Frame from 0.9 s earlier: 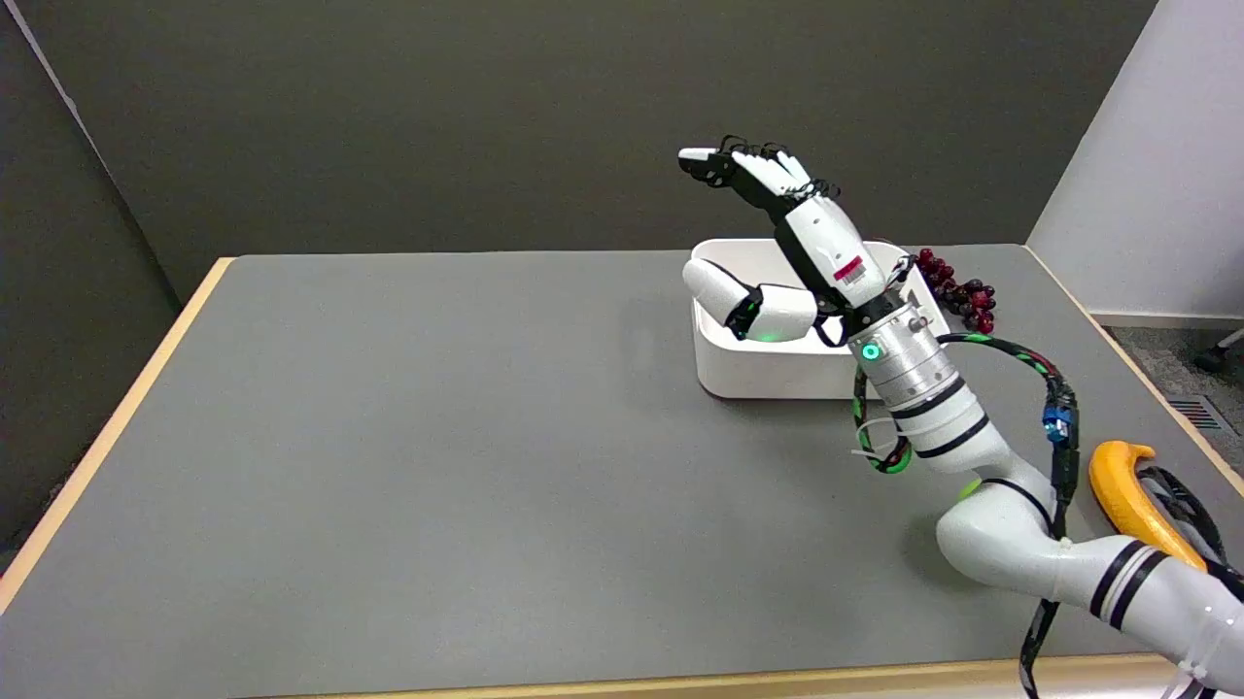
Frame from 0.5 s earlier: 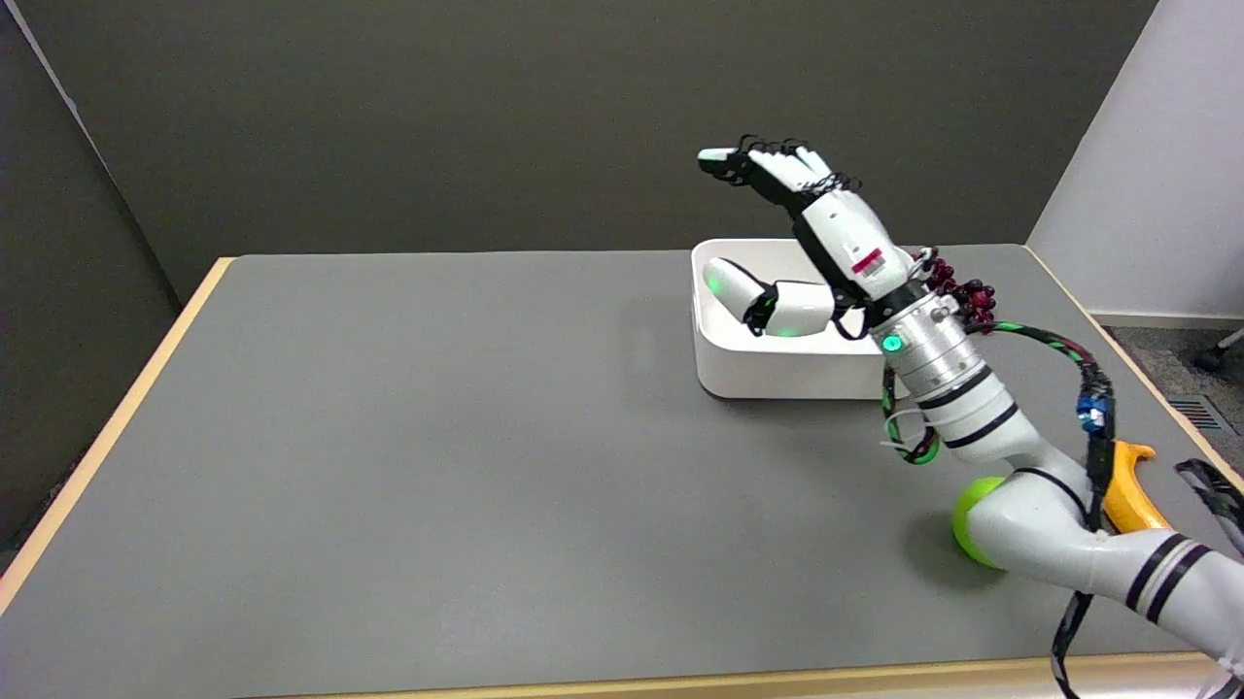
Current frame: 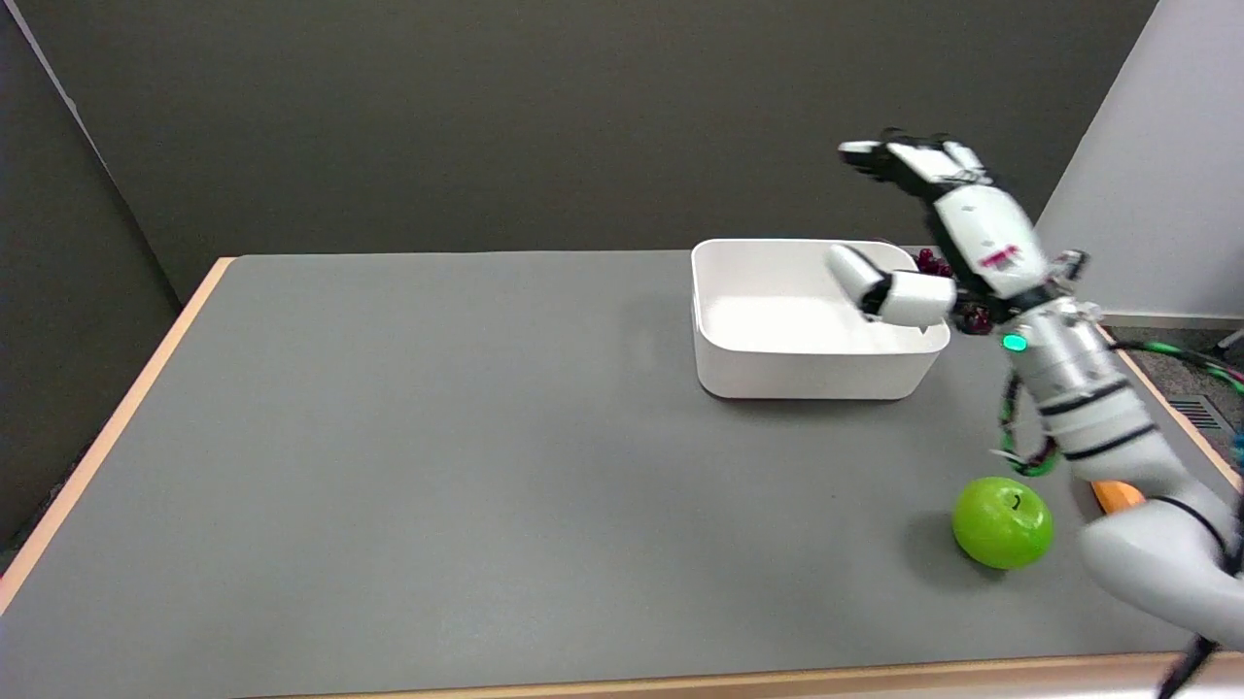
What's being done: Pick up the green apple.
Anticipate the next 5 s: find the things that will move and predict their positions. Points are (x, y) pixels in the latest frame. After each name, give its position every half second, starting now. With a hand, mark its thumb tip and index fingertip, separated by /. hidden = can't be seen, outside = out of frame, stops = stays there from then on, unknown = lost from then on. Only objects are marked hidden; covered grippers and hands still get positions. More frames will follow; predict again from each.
white five-fingered robot hand: (832, 252)/(842, 148) (944, 287)/(974, 199) (1005, 324)/(1046, 239) (1010, 374)/(1050, 280) (984, 441)/(1011, 335) (957, 498)/(976, 383) (946, 530)/(964, 414) (957, 523)/(980, 415) (964, 508)/(987, 415) (964, 517)/(988, 434) (958, 524)/(982, 446)

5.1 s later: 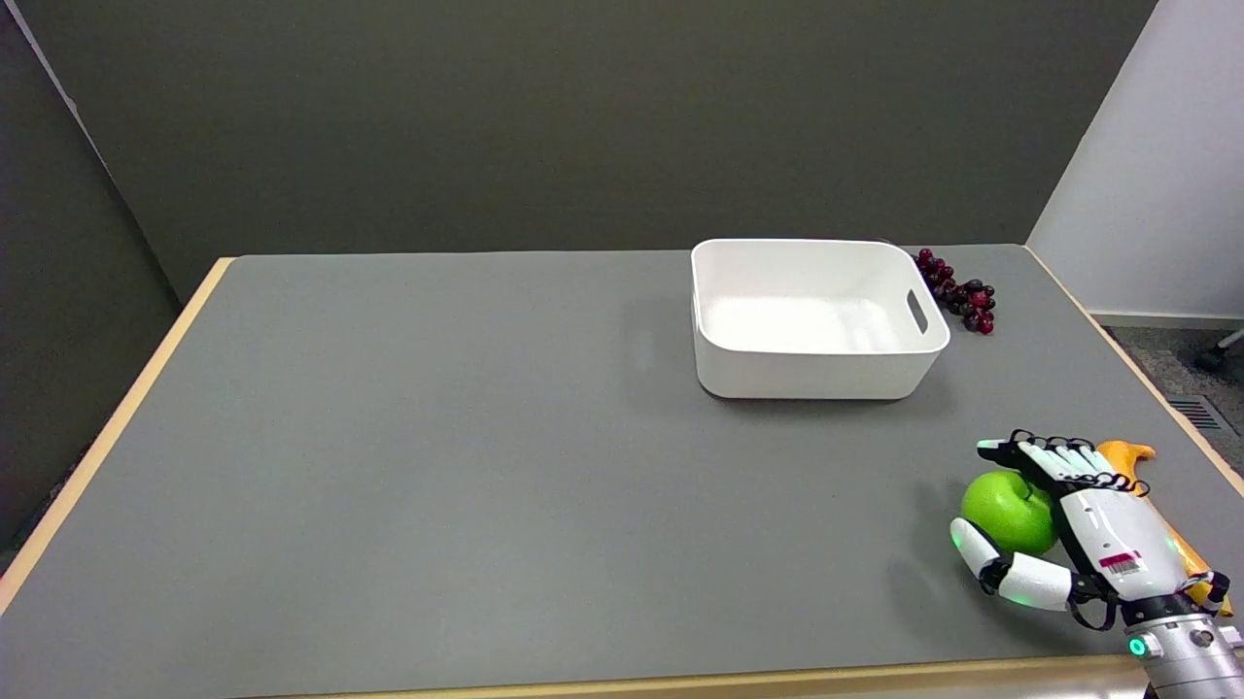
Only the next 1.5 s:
green apple: (1011, 515) (1003, 515) (995, 516) (980, 444)
white five-fingered robot hand: (956, 524)/(980, 447) (952, 528)/(972, 462) (925, 534)/(974, 466) (906, 467)/(959, 391)

